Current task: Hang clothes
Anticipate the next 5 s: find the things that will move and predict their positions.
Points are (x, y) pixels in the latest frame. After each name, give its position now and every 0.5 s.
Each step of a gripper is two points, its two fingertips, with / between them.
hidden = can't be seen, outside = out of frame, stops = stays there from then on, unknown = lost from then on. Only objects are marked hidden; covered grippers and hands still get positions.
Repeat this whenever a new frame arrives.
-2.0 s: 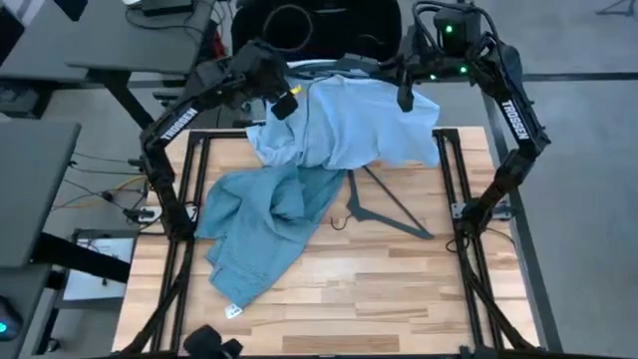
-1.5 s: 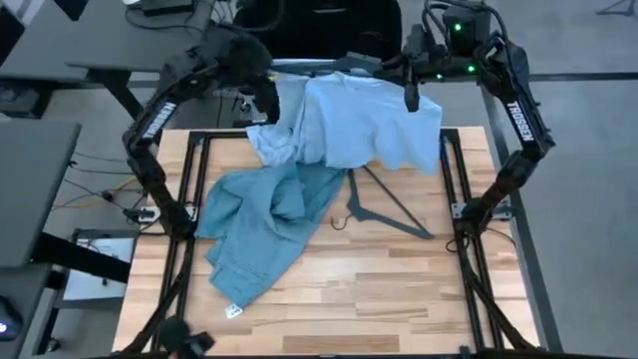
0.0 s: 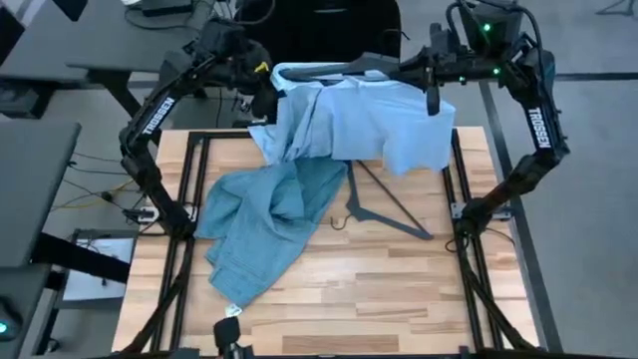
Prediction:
light blue shirt: (353, 118) (363, 116) (383, 122) (397, 133) (386, 162) (380, 178) (380, 178) (379, 179) (378, 179) (377, 175) (377, 171)
dark gray hanger: (363, 67) (375, 63) (375, 84) (375, 113) (376, 168) (376, 200) (376, 200) (374, 202) (371, 199) (370, 189) (369, 179)
left gripper: (286, 94)/(282, 98) (295, 92)/(292, 96) (316, 125)/(314, 129) (331, 152)/(329, 156) (320, 155)/(318, 160) (312, 159)/(310, 164) (311, 164)/(309, 169) (312, 167)/(309, 171) (315, 167)/(312, 173) (326, 165)/(323, 173) (337, 162)/(334, 173)
right gripper: (388, 72)/(389, 78) (395, 66)/(396, 72) (401, 59)/(402, 65) (404, 61)/(407, 67) (397, 99)/(404, 107) (379, 141)/(389, 151) (355, 183)/(367, 194) (349, 214)/(360, 220) (350, 219)/(356, 222) (354, 190)/(359, 194) (358, 162)/(362, 166)

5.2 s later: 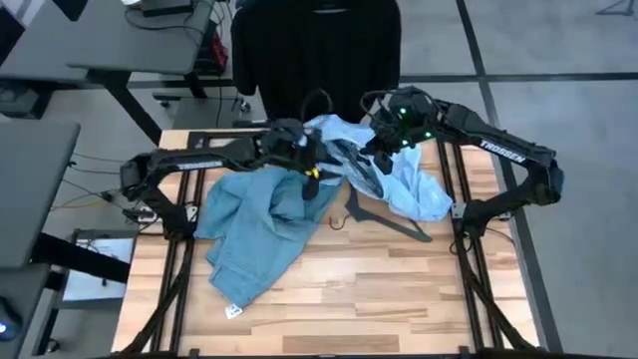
light blue shirt: (377, 170) (371, 170) (371, 170) (371, 169) (370, 168) (368, 167) (367, 167) (354, 157) (330, 159) (322, 159) (321, 159)
dark gray hanger: (369, 175) (366, 176) (366, 176) (366, 176) (367, 176) (368, 176) (369, 176) (339, 153) (313, 153) (305, 150) (304, 150)
left gripper: (341, 161)/(339, 174) (366, 174)/(360, 197) (367, 181)/(358, 204) (370, 189)/(359, 206) (371, 191)/(362, 204) (371, 192)/(365, 201) (372, 193)/(368, 198) (350, 153)/(348, 159) (326, 148)/(323, 154) (318, 144)/(315, 150) (317, 143)/(314, 149)
right gripper: (360, 151)/(363, 155) (357, 157)/(360, 161) (357, 157)/(360, 161) (357, 158)/(360, 162) (359, 157)/(362, 161) (361, 157)/(365, 161) (363, 157)/(367, 161) (394, 120)/(395, 130) (395, 118)/(393, 132) (383, 139)/(380, 154) (369, 152)/(369, 164)

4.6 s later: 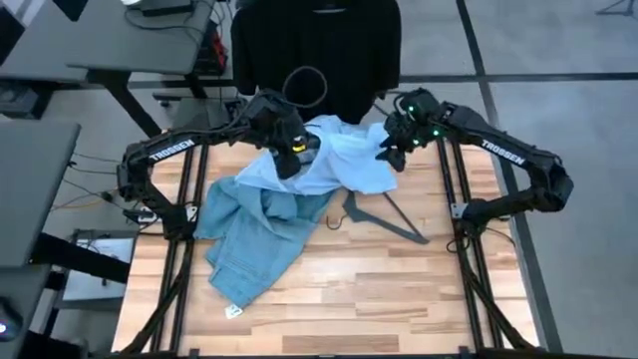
light blue shirt: (321, 159) (321, 160) (319, 156) (315, 152) (295, 151) (290, 153) (296, 156) (292, 154) (297, 159) (302, 163) (304, 163)
dark gray hanger: (304, 149) (304, 151) (287, 149) (273, 136) (267, 123) (270, 123) (277, 131) (280, 131) (280, 133) (288, 140) (292, 140)
left gripper: (317, 143)/(314, 149) (317, 144)/(314, 150) (295, 143)/(292, 149) (274, 131)/(272, 137) (269, 119)/(268, 125) (281, 114)/(280, 120) (295, 122)/(294, 128) (297, 123)/(296, 129) (297, 127)/(296, 133) (307, 136)/(306, 142) (312, 137)/(311, 142)
right gripper: (380, 144)/(377, 159) (367, 155)/(367, 166) (388, 140)/(389, 146) (396, 137)/(398, 142) (385, 159)/(388, 163) (371, 181)/(374, 185) (362, 170)/(365, 174) (366, 137)/(367, 143) (382, 135)/(382, 149) (354, 125)/(363, 138) (346, 133)/(356, 145)

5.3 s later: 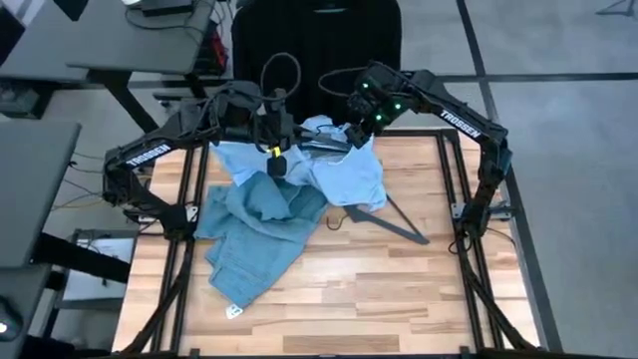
light blue shirt: (304, 163) (305, 164) (297, 163) (273, 162) (273, 158) (273, 148) (284, 161) (296, 174) (300, 179) stops
dark gray hanger: (292, 140) (294, 141) (284, 137) (259, 142) (263, 138) (270, 125) (289, 149) (308, 174) (315, 183) stops
left gripper: (312, 137)/(311, 142) (313, 140)/(312, 145) (305, 132)/(304, 138) (276, 135)/(274, 141) (277, 124)/(274, 131) (261, 97)/(252, 110) (273, 114)/(263, 126) (286, 131)/(273, 143) (300, 147)/(284, 156) (298, 136)/(281, 146) (292, 126)/(275, 135)
right gripper: (344, 135)/(353, 147) (341, 148)/(349, 157) (334, 151)/(338, 156) (318, 160)/(321, 164) (316, 165)/(319, 169) (313, 165)/(316, 169) (322, 170)/(325, 174) (331, 175)/(334, 179) (336, 177)/(340, 182) (349, 133)/(347, 144) (345, 131)/(353, 138)

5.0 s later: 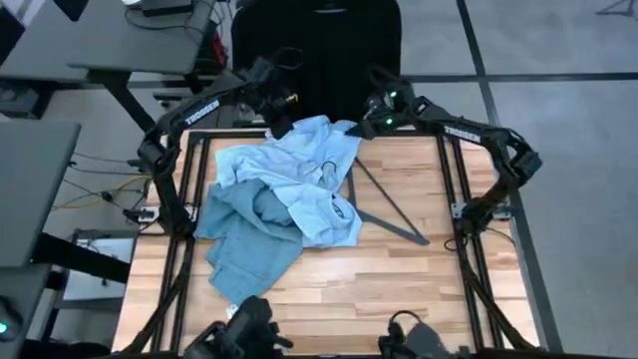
light blue shirt: (300, 179) (300, 179) (300, 179) (300, 179) (301, 177) (299, 169) (307, 170) (315, 174) stops
dark gray hanger: (316, 183) (316, 183) (316, 183) (316, 183) (318, 179) (319, 169) (331, 166) (343, 171) stops
left gripper: (292, 126)/(275, 135) (295, 134)/(281, 142) (298, 142)/(287, 149) (295, 147)/(289, 152) (294, 141)/(290, 144) (295, 127)/(291, 130) (305, 117)/(301, 121) (317, 125)/(312, 131) (323, 136)/(314, 142) (327, 142)/(314, 149) (329, 144)/(314, 151)
right gripper: (345, 131)/(353, 138) (338, 142)/(347, 149) (331, 154)/(340, 160) (323, 161)/(333, 166) (322, 158)/(330, 163) (318, 152)/(325, 157) (343, 133)/(350, 142) (367, 127)/(376, 137) (363, 143)/(373, 151) (349, 165)/(361, 172) (341, 173)/(352, 180)

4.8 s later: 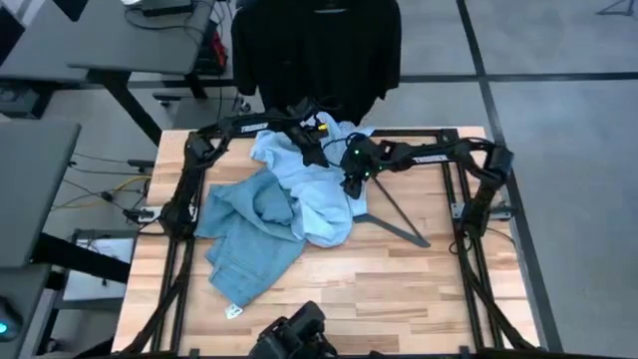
left gripper: (329, 146)/(314, 153) (329, 143)/(314, 150) (326, 146)/(315, 151) (320, 147)/(314, 151) (316, 146)/(312, 149) (316, 145)/(312, 148) (316, 145)/(312, 148) (315, 144)/(311, 147) (314, 142)/(310, 145) stops
right gripper: (341, 177)/(353, 184) (340, 166)/(352, 173) (340, 168)/(350, 174) (335, 164)/(345, 170) (335, 166)/(345, 172) (337, 166)/(347, 172) (339, 169)/(349, 175) (345, 177)/(354, 182) (347, 182)/(356, 186) (343, 179)/(351, 184) (339, 176)/(345, 182)

